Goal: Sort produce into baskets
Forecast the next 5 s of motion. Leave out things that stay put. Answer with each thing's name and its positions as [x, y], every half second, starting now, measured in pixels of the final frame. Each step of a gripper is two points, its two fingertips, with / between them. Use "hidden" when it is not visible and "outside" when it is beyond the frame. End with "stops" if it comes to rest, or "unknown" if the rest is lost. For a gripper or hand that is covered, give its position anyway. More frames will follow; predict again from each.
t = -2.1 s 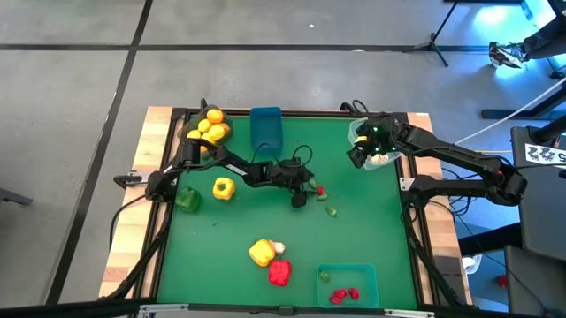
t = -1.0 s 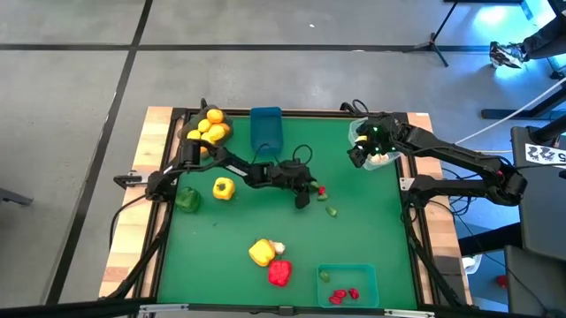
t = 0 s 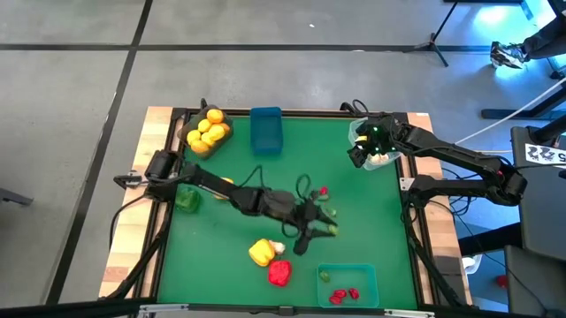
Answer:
small green pepper: [333, 230] [344, 256] [349, 272] [344, 272] [340, 272] stops
small green pepper: [331, 211] [331, 211] [331, 211] [331, 211] [331, 211] [331, 211] [331, 211] [332, 213] [337, 226] [345, 244] [353, 262]
small green pepper: [323, 198] [323, 198] [323, 198] hidden hidden hidden hidden [328, 188] stops
robot's left gripper: [337, 225]/[335, 234] [359, 258]/[356, 268] [351, 266]/[349, 278] [351, 230]/[354, 247] [340, 208]/[340, 224] [336, 200]/[335, 213] [334, 206]/[331, 218] [332, 212]/[331, 221] [333, 215]/[333, 219] [351, 227]/[350, 231] [353, 262]/[351, 267]

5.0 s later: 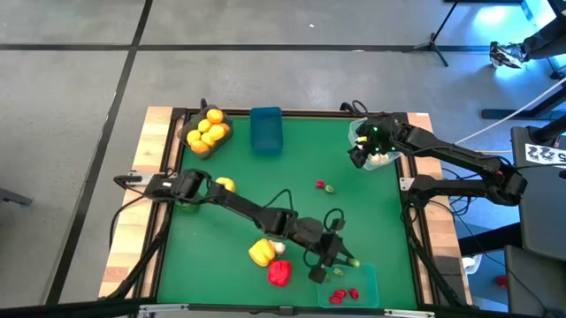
small green pepper: [353, 262] [344, 273] [335, 283] stops
small green pepper: [329, 188] hidden hidden hidden hidden hidden [330, 189] [330, 190] [333, 187] [334, 204] [334, 217]
robot's left gripper: [353, 262]/[351, 267] [350, 268]/[347, 280] [341, 200]/[344, 212] [335, 183]/[334, 193] [333, 188]/[332, 198] [333, 183]/[333, 193] [331, 184]/[331, 193] [330, 188]/[331, 196] [334, 188]/[335, 193] [341, 203]/[341, 209] [341, 215]/[341, 223]

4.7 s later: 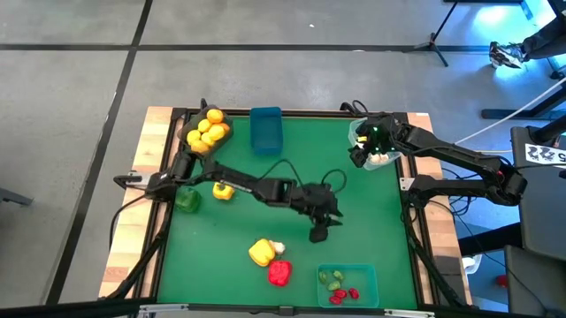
small green pepper: [333, 216] [335, 217] [335, 217] [336, 217] [334, 220] [334, 219] [338, 217] [352, 252] [342, 265] [332, 279] [332, 279]
robot's left gripper: [342, 215]/[342, 222] [340, 216]/[340, 227] [337, 208]/[340, 223] [336, 205]/[341, 221] [332, 212]/[337, 226] [332, 214]/[335, 221] [337, 216]/[339, 220] [353, 249]/[352, 255] [342, 267]/[341, 275] [342, 251]/[342, 266] [334, 192]/[336, 205]

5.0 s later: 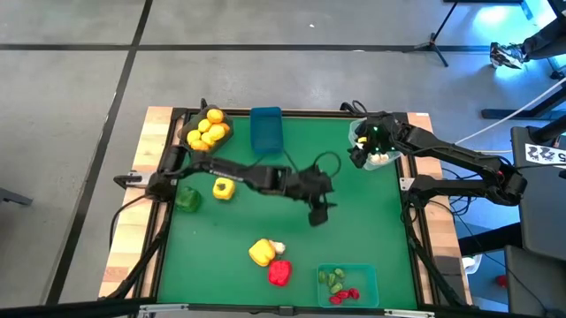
small red pepper: hidden [319, 188] [319, 188] [319, 188] [326, 200] [334, 215] [342, 230] [348, 251] [340, 276] [326, 289] [324, 294]
robot's left gripper: [334, 192]/[336, 205] [322, 174]/[323, 185] [320, 181]/[321, 191] [319, 183]/[321, 193] [320, 185]/[322, 191] [335, 191]/[336, 197] [345, 226]/[345, 234] [355, 251]/[354, 260] [346, 272]/[346, 280] [343, 266]/[343, 281] [338, 238]/[338, 253]

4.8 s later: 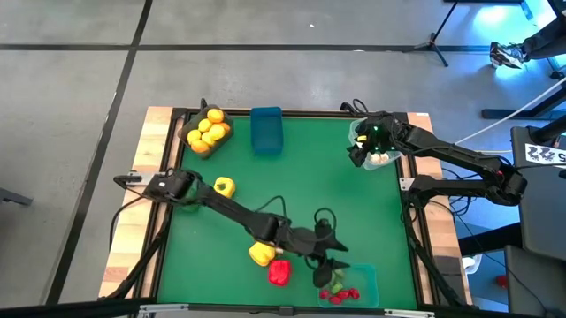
yellow bell pepper: [224, 188] [224, 188] [224, 188] [224, 188] [224, 188] [224, 188] [227, 187] [232, 184] [239, 175] [247, 146] [256, 116]
robot's left gripper: [348, 251]/[349, 265] [300, 232]/[301, 247] [231, 187]/[239, 198] [219, 179]/[227, 186] [218, 176]/[226, 182] [223, 178]/[231, 184] [224, 178]/[232, 183] [228, 182]/[229, 182] [238, 174]/[239, 175] [242, 137]/[243, 137] [254, 99]/[255, 100]

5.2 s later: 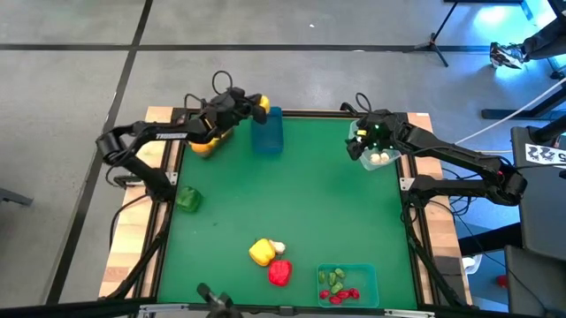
yellow bell pepper: [259, 105] [260, 113] [260, 115] stops
robot's left gripper: [261, 95]/[261, 96] [267, 100]/[268, 100] [260, 105]/[261, 105] [262, 105]/[263, 105] [261, 108]/[262, 109] [262, 107]/[266, 110] [264, 106]/[270, 114] [225, 165]/[230, 171] [200, 195]/[207, 199] [182, 203]/[186, 210] [174, 213]/[179, 219]

